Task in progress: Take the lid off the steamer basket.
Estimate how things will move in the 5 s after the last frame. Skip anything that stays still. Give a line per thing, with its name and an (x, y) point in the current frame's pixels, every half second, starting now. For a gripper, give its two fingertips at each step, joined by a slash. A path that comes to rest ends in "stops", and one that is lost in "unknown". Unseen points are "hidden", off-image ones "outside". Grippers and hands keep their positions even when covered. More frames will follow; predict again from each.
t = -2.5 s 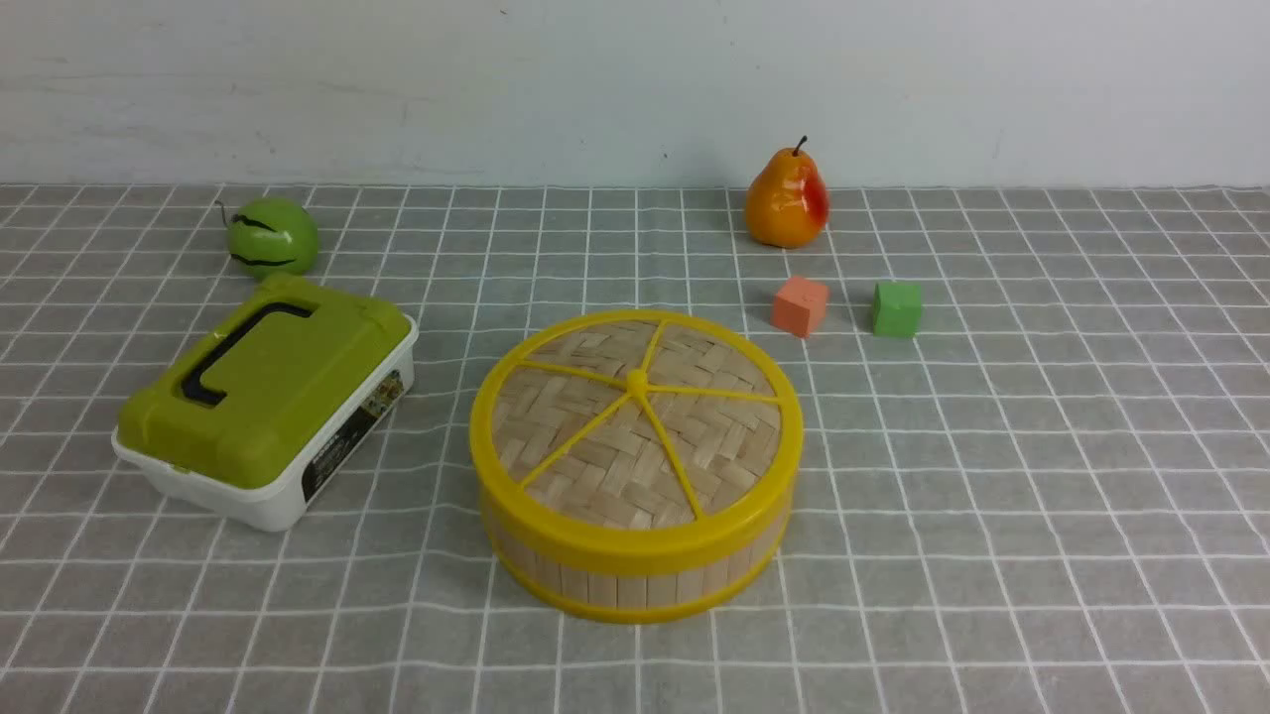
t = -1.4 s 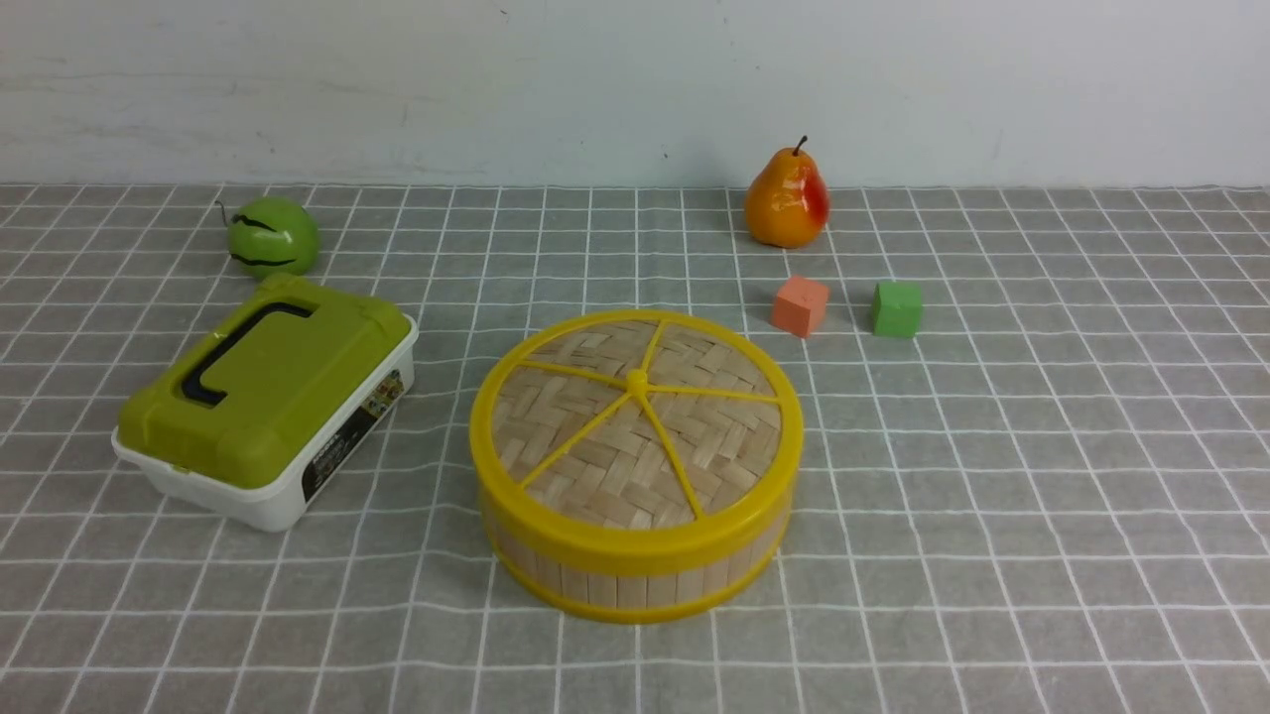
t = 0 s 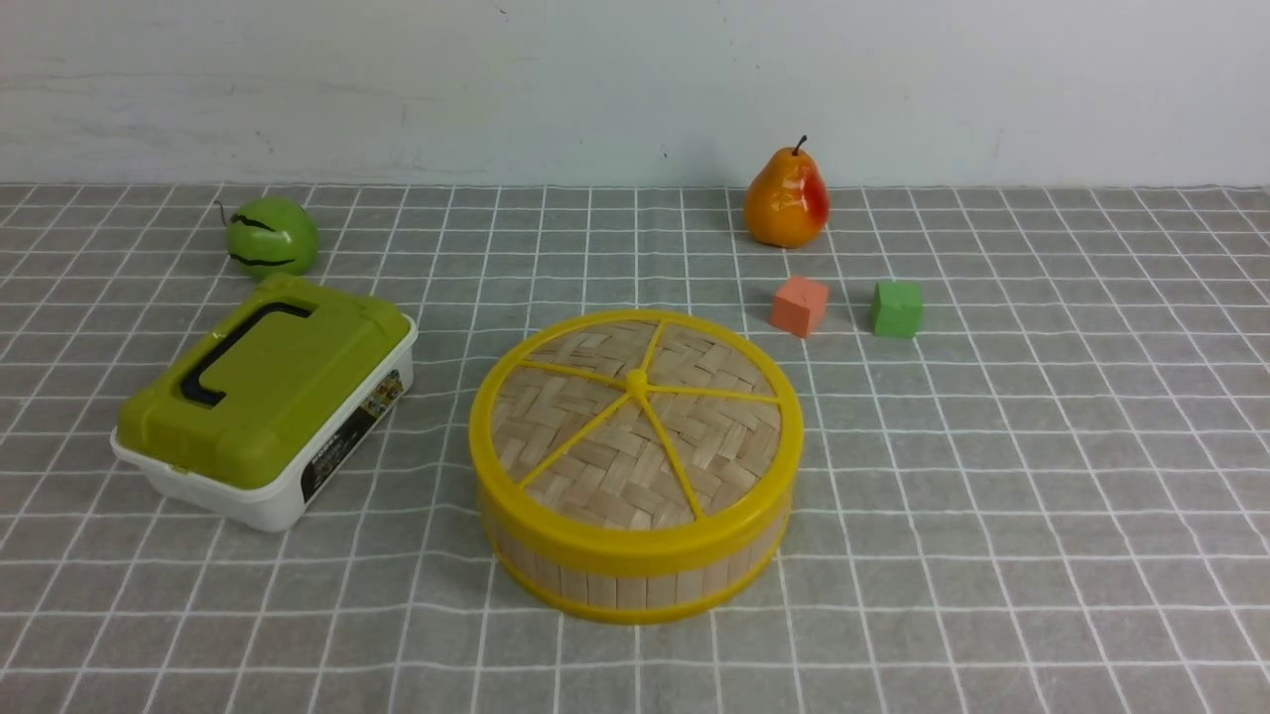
yellow-rimmed woven steamer lid: (637, 428) (637, 428) (637, 428) (637, 428) (637, 428) (637, 428) (637, 428) (637, 428) (637, 428) (756, 317) (955, 131)
robot's right gripper: outside outside outside outside (774, 236)/(778, 234) (604, 371)/(662, 341) (595, 373)/(643, 353) (624, 390)/(670, 368) (627, 396)/(661, 379) (639, 371)/(652, 364) (977, 75)/(995, 67)

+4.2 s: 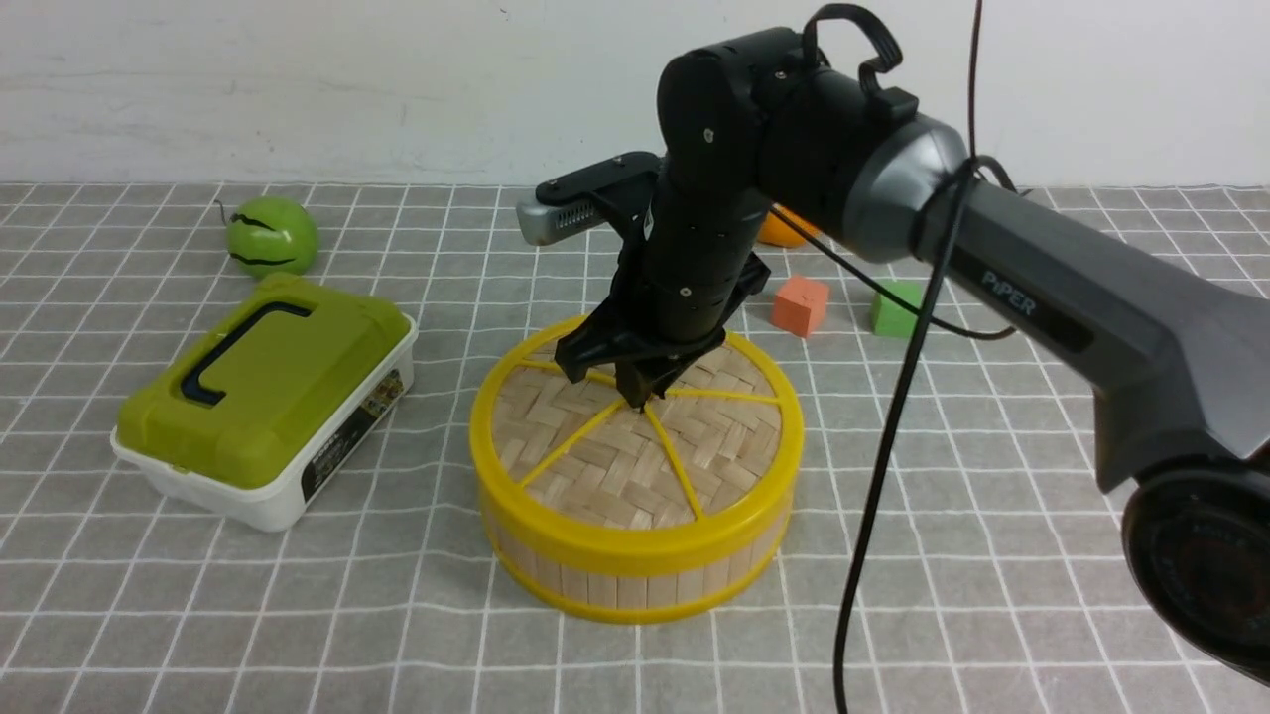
yellow-rimmed woven steamer lid: (637, 428) (835, 242) (1008, 262) (1058, 480) (1014, 514) stops
robot's right gripper: (633, 393)/(647, 386) (677, 238)/(691, 230) (1178, 251)/(1197, 244) (1044, 443)/(1059, 439) (999, 482)/(1044, 474) outside outside outside outside outside outside

